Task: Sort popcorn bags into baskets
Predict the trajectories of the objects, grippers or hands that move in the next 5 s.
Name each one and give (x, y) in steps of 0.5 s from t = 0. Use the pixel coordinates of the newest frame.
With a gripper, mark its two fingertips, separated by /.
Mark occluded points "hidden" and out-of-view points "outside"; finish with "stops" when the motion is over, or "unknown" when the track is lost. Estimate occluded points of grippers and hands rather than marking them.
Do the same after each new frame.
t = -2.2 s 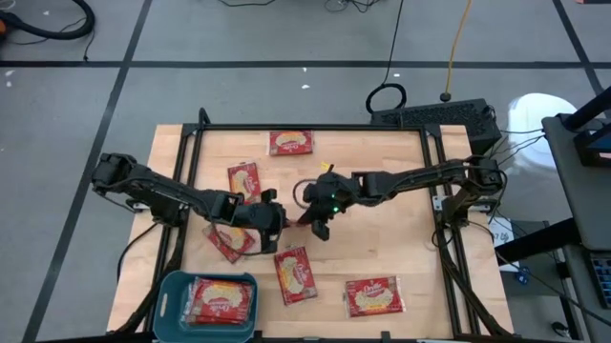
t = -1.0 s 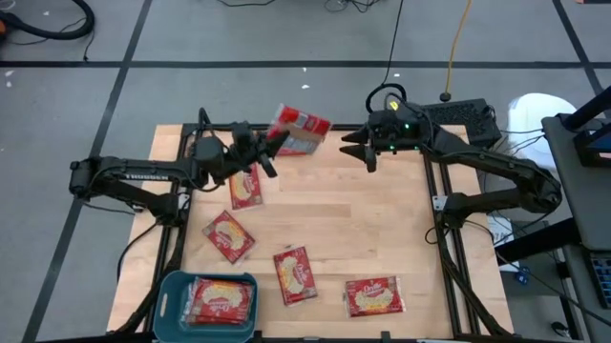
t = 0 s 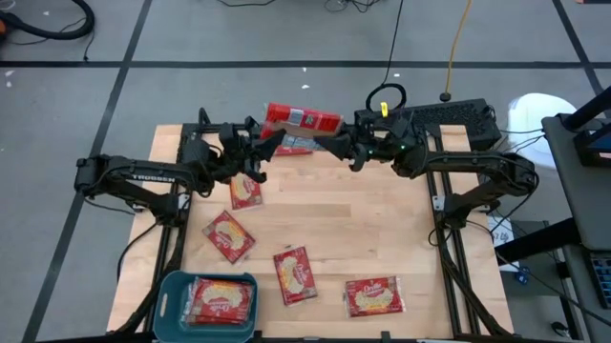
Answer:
red popcorn bag: (302, 127) (299, 149) (295, 172) (290, 191) (285, 210) (285, 220) (285, 222) (287, 221) (288, 221) (264, 250) (218, 289)
robot's left gripper: (283, 129)/(284, 130) (270, 137)/(272, 145) (235, 150)/(233, 157) (261, 176)/(259, 193) (277, 211)/(276, 230) (281, 219)/(282, 231) (280, 218)/(281, 224) (289, 215)/(290, 226) (287, 222)/(287, 224) (258, 252)/(258, 254) (214, 285)/(214, 287)
robot's right gripper: (315, 137)/(313, 135) (315, 149)/(315, 148) (311, 181)/(311, 181) (295, 209)/(295, 209) (292, 221)/(292, 220) (295, 222)/(295, 221) (297, 224)/(297, 223) (298, 223)/(298, 222) (299, 222)/(299, 222) (306, 228)/(307, 221) (318, 238)/(319, 231)

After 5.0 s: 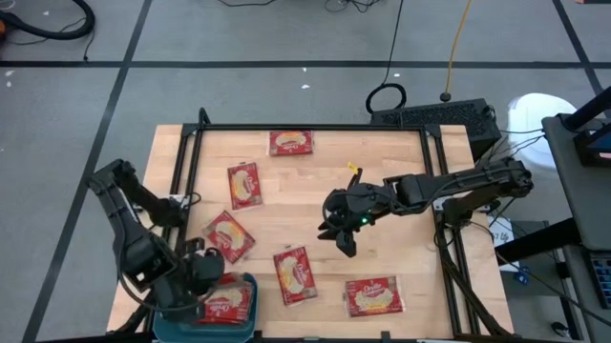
red popcorn bag: (218, 289) (217, 300) (213, 299) (210, 298) (212, 300) stops
robot's left gripper: (214, 285)/(214, 287) (214, 289)/(214, 291) (220, 289)/(220, 292) (216, 292)/(216, 300) (209, 305)/(209, 323) (227, 276)/(229, 286) (248, 233)/(249, 240) (277, 204)/(280, 211) (268, 176)/(272, 181) (266, 170)/(270, 175) (260, 158)/(264, 162)
robot's right gripper: (318, 238)/(319, 231) (320, 242)/(320, 234) (321, 242)/(321, 234) (321, 241)/(321, 234) (321, 241)/(321, 234) (320, 239)/(320, 231) (317, 230)/(318, 223) (309, 205)/(311, 198) (313, 157)/(317, 149) (305, 145)/(308, 138) (306, 150)/(308, 143)

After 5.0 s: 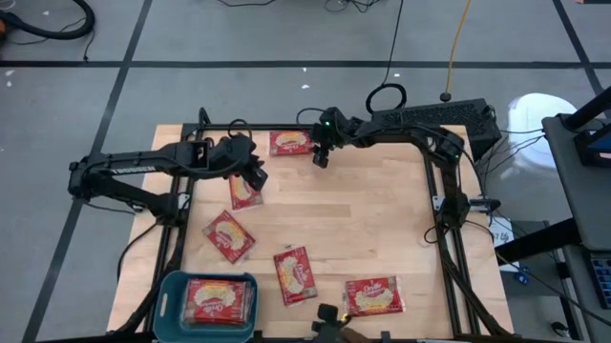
red popcorn bag: (291, 143) (294, 144) (317, 159) (318, 159) (317, 163) (317, 167) (318, 174) (327, 189) stops
robot's left gripper: (260, 158)/(264, 162) (260, 158)/(265, 163) (259, 162)/(264, 167) (260, 166)/(265, 170) (262, 170)/(265, 174) (265, 168)/(268, 173) (281, 156)/(286, 172) (314, 172)/(314, 190) (327, 177)/(326, 194) (331, 183)/(331, 189) (331, 186)/(331, 189)
robot's right gripper: (306, 150)/(308, 143) (310, 161)/(313, 155) (323, 182)/(325, 178) (327, 180)/(328, 170) (325, 182)/(325, 170) (322, 171)/(322, 171) (324, 173)/(324, 173) (326, 180)/(326, 180) (329, 182)/(329, 182) (329, 184)/(329, 184) (331, 181)/(332, 179)

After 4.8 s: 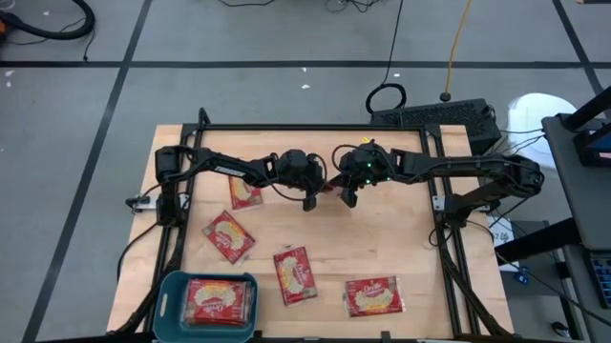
red popcorn bag: (327, 188) (322, 187) (305, 191) (286, 202) (281, 207) (278, 204) (273, 201) (267, 210) (243, 241) (221, 280) (213, 299)
robot's left gripper: (332, 186)/(332, 188) (320, 186)/(320, 188) (295, 187)/(295, 189) (280, 202)/(280, 204) (281, 205)/(281, 208) (273, 188)/(275, 204) (268, 193)/(269, 207) (267, 207)/(268, 208) (240, 249)/(240, 250) (216, 290)/(215, 292) (214, 297)/(214, 299)
robot's right gripper: (329, 183)/(329, 183) (337, 169)/(341, 163) (311, 182)/(315, 170) (295, 207)/(296, 193) (287, 210)/(287, 208) (294, 204)/(294, 203) (274, 201)/(274, 200) (275, 203)/(275, 200) (288, 222)/(288, 213) (314, 230)/(314, 222) (317, 240)/(317, 231)

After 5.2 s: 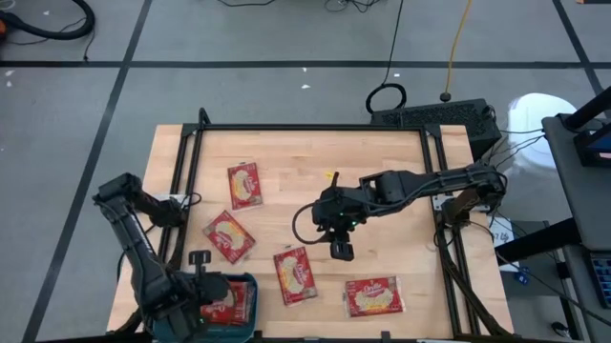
red popcorn bag: (212, 302) (214, 301) (215, 312) (210, 321) stops
robot's left gripper: (216, 287)/(216, 289) (217, 282)/(217, 285) (215, 294)/(215, 297) (210, 312)/(209, 316) (211, 322)/(210, 336) (218, 314)/(218, 319) (219, 332)/(219, 333) (236, 243)/(234, 249) (244, 222)/(236, 233) (242, 226)/(234, 235) (238, 232)/(233, 237)
robot's right gripper: (318, 240)/(318, 231) (324, 254)/(324, 245) (328, 258)/(327, 249) (326, 257)/(326, 248) (320, 256)/(319, 247) (316, 258)/(315, 249) (316, 258)/(315, 249) (312, 249)/(313, 240) (320, 245)/(323, 238) stops

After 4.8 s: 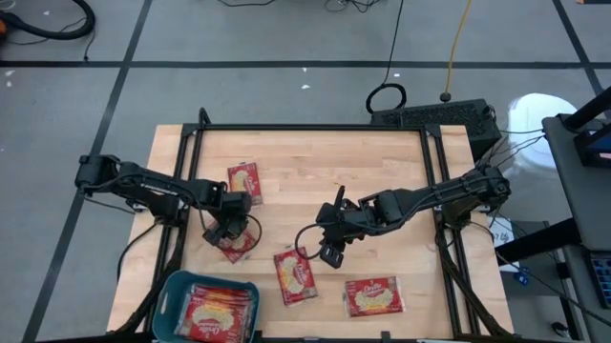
red popcorn bag: (231, 237) (236, 236) (249, 232) (255, 231) (255, 232) (258, 236) (263, 240) (270, 240) (274, 220) (273, 213) (272, 209)
robot's left gripper: (241, 227)/(232, 236) (241, 231)/(241, 232) (257, 221)/(257, 221) (238, 209)/(242, 217) (234, 212)/(244, 220) (231, 225)/(239, 230) (239, 230)/(246, 234) (257, 226)/(257, 226) (262, 211)/(262, 211) (259, 202)/(259, 202) (255, 192)/(255, 192)
robot's right gripper: (320, 242)/(323, 235) (320, 242)/(323, 235) (320, 242)/(324, 235) (319, 237)/(322, 229) (319, 240)/(322, 232) (319, 240)/(322, 232) (318, 233)/(321, 226) (315, 228)/(318, 221) (308, 221)/(312, 214) (284, 199)/(290, 186) (279, 195)/(281, 178)

